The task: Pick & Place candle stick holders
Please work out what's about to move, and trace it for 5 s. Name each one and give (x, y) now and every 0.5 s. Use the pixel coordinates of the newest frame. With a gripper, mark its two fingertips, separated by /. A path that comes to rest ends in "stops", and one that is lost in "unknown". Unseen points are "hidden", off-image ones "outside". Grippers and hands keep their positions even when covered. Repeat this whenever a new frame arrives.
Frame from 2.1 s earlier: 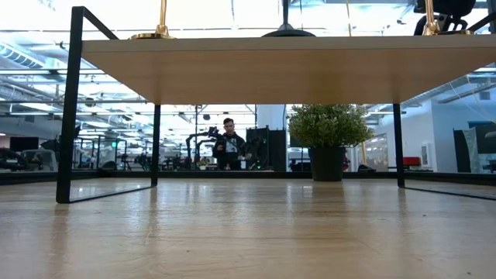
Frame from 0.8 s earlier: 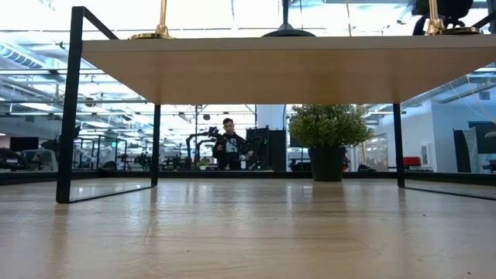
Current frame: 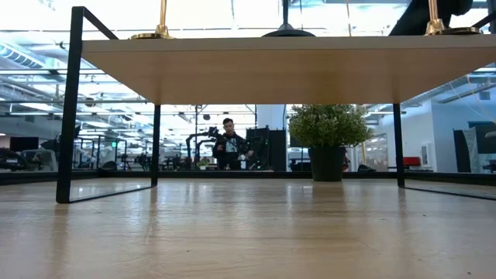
right gripper: (392, 36)/(422, 36) (398, 32)/(426, 29) (395, 29)/(426, 25) (430, 25)/(454, 25) (463, 19)/(482, 23) outside outside outside outside outside outside

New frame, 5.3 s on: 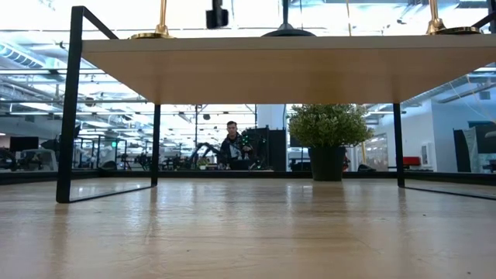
left gripper: (210, 27)/(224, 25) (233, 46)/(245, 45) (233, 51)/(246, 50) (242, 47)/(255, 46) (243, 43)/(262, 41) (243, 40)/(266, 38) (243, 40)/(267, 37) (242, 39)/(267, 36) stops

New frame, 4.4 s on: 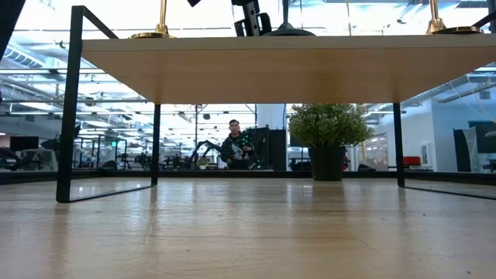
left gripper: (242, 38)/(267, 35) (244, 37)/(269, 34) (246, 36)/(270, 32) (248, 36)/(272, 31) (247, 36)/(272, 31) (247, 36)/(272, 31) (246, 39)/(270, 35) (248, 47)/(266, 45) (250, 53)/(269, 51) stops

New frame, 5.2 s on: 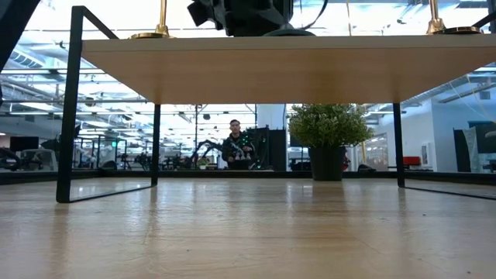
left gripper: (248, 54)/(267, 53) (246, 49)/(266, 47) (243, 45)/(266, 42) (244, 44)/(267, 42) stops

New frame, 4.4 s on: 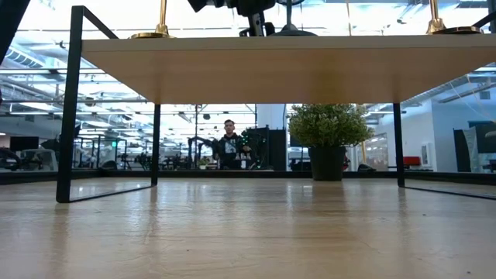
left gripper: (246, 43)/(270, 40) (247, 45)/(271, 43) (249, 47)/(271, 45) (245, 43)/(266, 41) (239, 44)/(260, 42) (243, 46)/(264, 44) (247, 49)/(268, 47) (246, 50)/(268, 48) (243, 50)/(264, 49) stops

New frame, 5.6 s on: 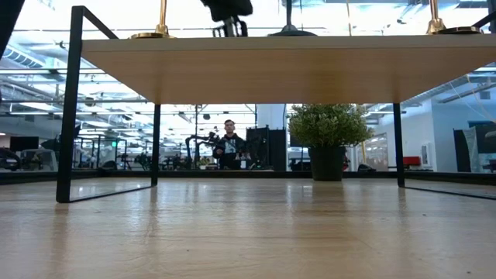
left gripper: (218, 40)/(244, 37) (192, 19)/(206, 12) (176, 8)/(188, 2) outside outside outside outside outside outside outside outside
right gripper: outside outside outside outside outside outside outside (438, 16)/(447, 24) (441, 19)/(452, 29) (436, 20)/(450, 30) (421, 16)/(436, 29)

